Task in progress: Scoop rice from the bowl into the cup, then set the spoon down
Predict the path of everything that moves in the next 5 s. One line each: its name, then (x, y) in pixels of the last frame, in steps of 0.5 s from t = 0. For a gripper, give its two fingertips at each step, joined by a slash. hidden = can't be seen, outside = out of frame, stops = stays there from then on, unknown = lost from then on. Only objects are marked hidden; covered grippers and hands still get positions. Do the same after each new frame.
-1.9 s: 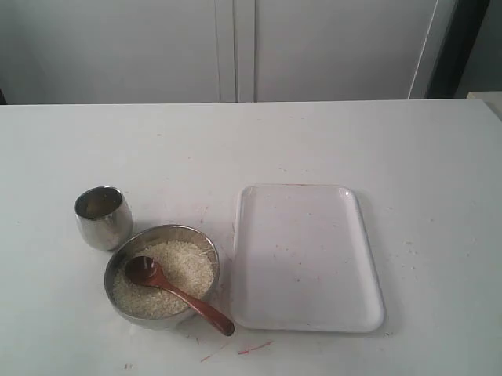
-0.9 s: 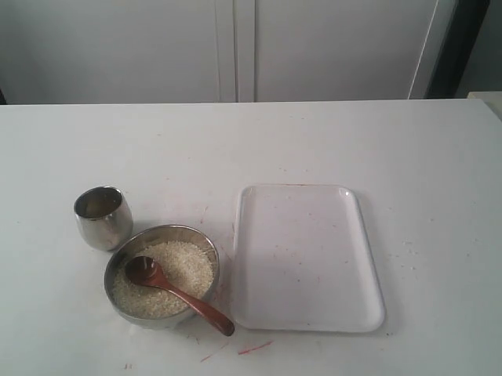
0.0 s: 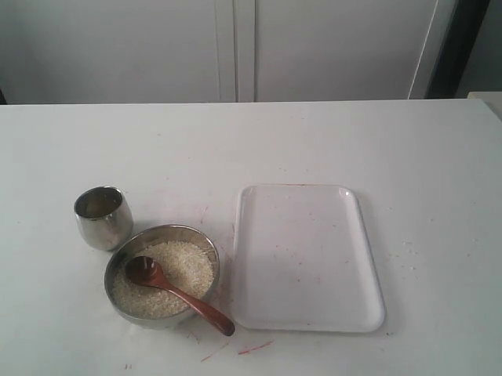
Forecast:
robot's right gripper: outside (473, 1)/(473, 1) (278, 157)/(278, 157) (191, 288)/(191, 288) (202, 312)/(205, 308) (190, 332)/(217, 294) (191, 346)/(219, 305) (192, 339)/(225, 294) (187, 347)/(220, 303) (187, 351)/(221, 308) (204, 334)/(215, 320)

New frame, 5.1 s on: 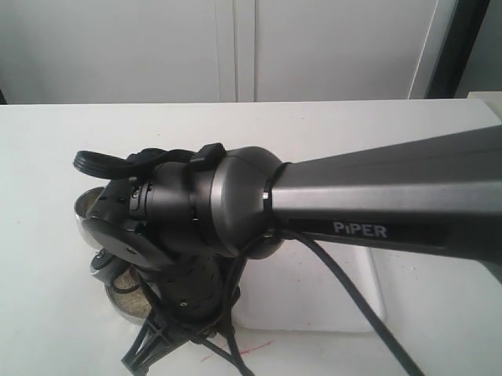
brown wooden spoon: hidden (180, 258) (227, 230) (239, 224) (238, 221) (228, 229) (225, 240) (224, 246) (218, 259) hidden hidden
robot's right gripper: (208, 334)/(219, 321) (213, 295)/(224, 278) (273, 239)/(274, 223) (278, 222)/(275, 208) (277, 219)/(274, 205) (268, 231)/(267, 216) (264, 243)/(262, 228) (264, 248)/(262, 233) (259, 266)/(258, 251) (243, 294)/(243, 278) (230, 308)/(232, 291)

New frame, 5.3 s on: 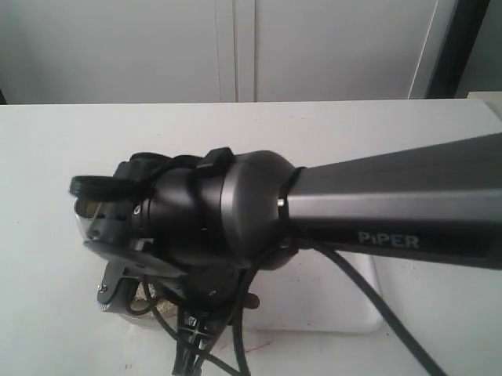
brown wooden spoon: (195, 290) (200, 286) (206, 281) (179, 225) (131, 184) (116, 182) (123, 183) hidden hidden hidden hidden
robot's right gripper: (234, 312)/(239, 296) (235, 285)/(242, 270) (245, 312)/(252, 296) (210, 239)/(220, 225) (157, 213)/(168, 201) (160, 206)/(168, 194) (161, 201)/(167, 188) (167, 188)/(172, 175) (169, 182)/(173, 169) (167, 187)/(172, 174) (188, 204)/(192, 191)

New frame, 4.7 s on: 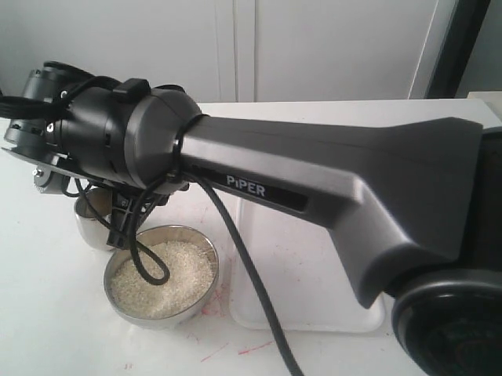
robot's right gripper: (170, 193)/(175, 179) (190, 198)/(194, 185) (189, 190)/(192, 177) (189, 190)/(192, 176) (184, 188)/(186, 175) (186, 177)/(187, 164) (188, 179)/(187, 166) (180, 170)/(179, 157) (179, 170)/(178, 157) (174, 175)/(172, 162) (175, 180)/(174, 167)

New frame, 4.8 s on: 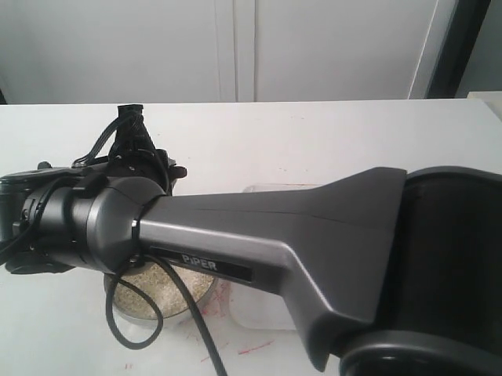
brown wooden spoon: (133, 190) (138, 189) (141, 188) hidden (293, 142) (297, 185) (301, 228) (298, 247) (292, 250) (291, 256) (290, 258)
robot's right gripper: (173, 178)/(172, 165) (186, 180)/(184, 167) (183, 174)/(181, 161) (199, 158)/(210, 145) (338, 228)/(356, 223) (314, 294)/(332, 292) (314, 281)/(329, 279) (295, 286)/(308, 285) (293, 286)/(306, 284) (291, 285)/(307, 284) (289, 274)/(310, 272)

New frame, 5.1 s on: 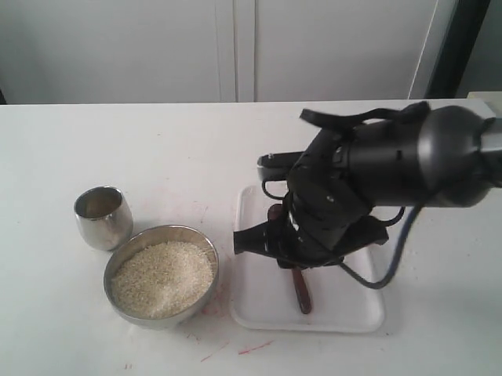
robot's right gripper: (287, 260)/(309, 258) (336, 286)/(363, 270) (451, 276)/(473, 258) (462, 91)/(489, 70) outside outside outside outside stops

